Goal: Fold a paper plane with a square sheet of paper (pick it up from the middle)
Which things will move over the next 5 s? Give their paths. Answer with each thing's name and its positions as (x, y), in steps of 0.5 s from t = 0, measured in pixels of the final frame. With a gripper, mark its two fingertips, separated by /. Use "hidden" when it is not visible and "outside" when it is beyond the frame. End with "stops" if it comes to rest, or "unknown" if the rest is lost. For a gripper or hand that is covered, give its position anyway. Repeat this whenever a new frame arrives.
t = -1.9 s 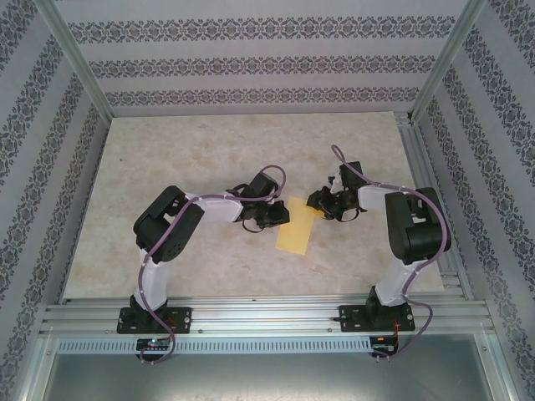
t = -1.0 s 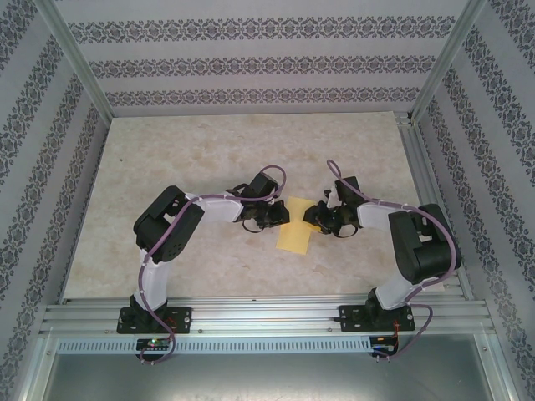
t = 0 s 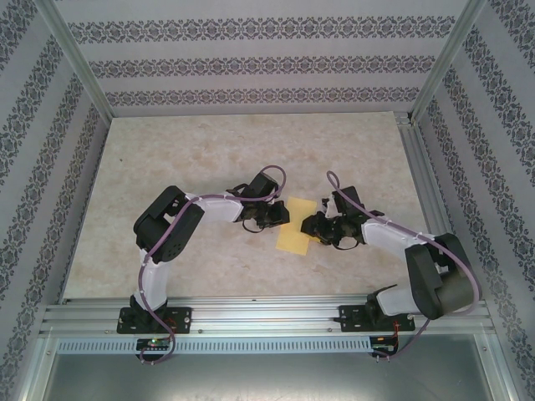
robot's left gripper: (286, 223)/(288, 222) (286, 223)/(288, 222) (286, 223)/(288, 223) (286, 223)/(288, 223) (286, 223)/(288, 223) (286, 224)/(288, 223) (286, 224)/(289, 223) (286, 224)/(289, 223) (285, 223)/(290, 222) (265, 214)/(274, 211) (257, 218)/(266, 215)
robot's right gripper: (300, 232)/(307, 236) (298, 244)/(305, 248) (296, 248)/(303, 252) (298, 245)/(305, 249) (302, 238)/(309, 242) (304, 210)/(309, 215) (303, 203)/(309, 207) (303, 199)/(309, 203) (308, 192)/(316, 197) (305, 217)/(317, 221) (301, 220)/(314, 224)

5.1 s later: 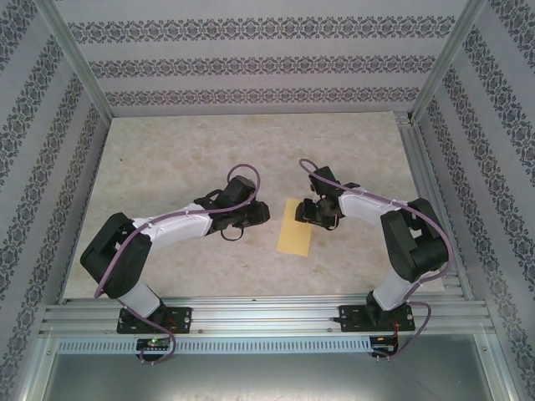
robot's left gripper: (257, 218)/(266, 215) (255, 217)/(264, 214) (253, 218)/(262, 215) (252, 218)/(261, 216) (232, 218)/(240, 214) (215, 221)/(223, 216) (213, 222)/(221, 217) (214, 222)/(222, 217) (219, 222)/(227, 216) (250, 214)/(258, 210) (275, 219)/(281, 217)
robot's right gripper: (299, 219)/(312, 223) (296, 216)/(310, 218) (300, 212)/(315, 215) (292, 213)/(306, 215) (279, 224)/(295, 219) (275, 259)/(291, 247) (277, 252)/(290, 242) (283, 245)/(287, 242) (292, 237)/(292, 237) (296, 230)/(296, 230) (298, 230)/(298, 230)

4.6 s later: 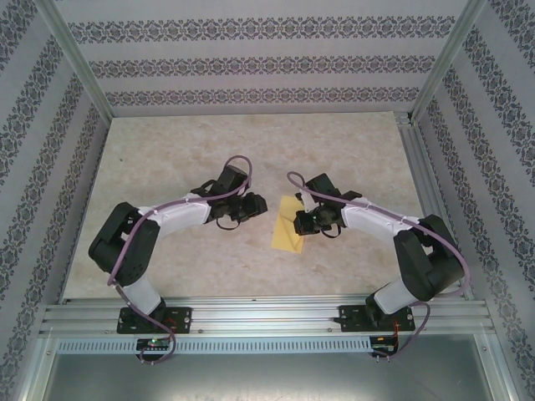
robot's left gripper: (258, 214)/(265, 210) (279, 221)/(284, 219) (286, 220)/(290, 218) (286, 220)/(290, 218) (286, 220)/(290, 218) (283, 220)/(289, 217) (280, 219)/(285, 217) (280, 219)/(285, 217) (280, 219)/(285, 217) (281, 222)/(286, 221) (284, 222)/(288, 221)

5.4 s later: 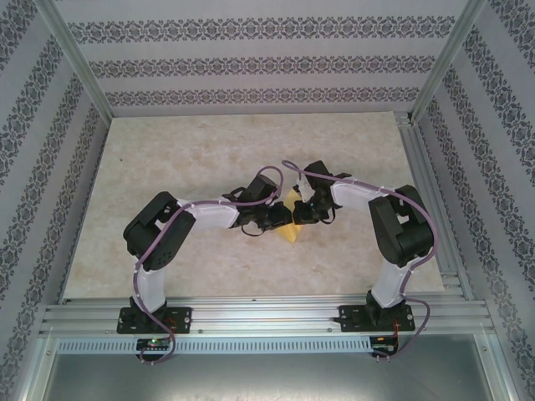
robot's left gripper: (288, 223)/(291, 222) (287, 225)/(290, 224) (286, 226)/(289, 225) (286, 227)/(289, 225) (285, 227)/(289, 225) (287, 227)/(292, 224) (291, 227)/(295, 225) (291, 229)/(294, 227) (290, 232)/(292, 231) (291, 232)/(295, 230) (291, 236)/(294, 235)

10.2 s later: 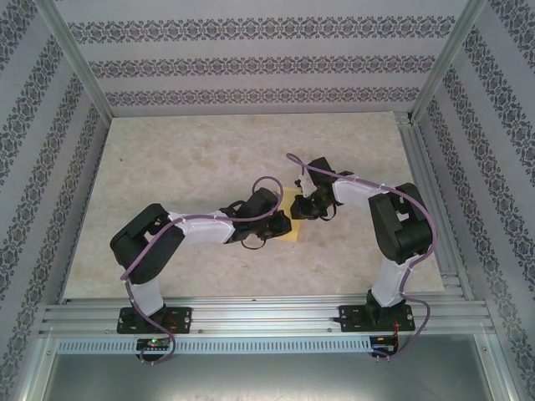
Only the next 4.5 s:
robot's left gripper: (287, 228)/(290, 228) (291, 226)/(292, 225) (288, 228)/(289, 228) (287, 220)/(289, 219) (285, 223)/(287, 223) (287, 216)/(289, 216) (284, 219)/(286, 218) (282, 217)/(285, 216) (279, 215)/(282, 214) (280, 212)/(284, 210)

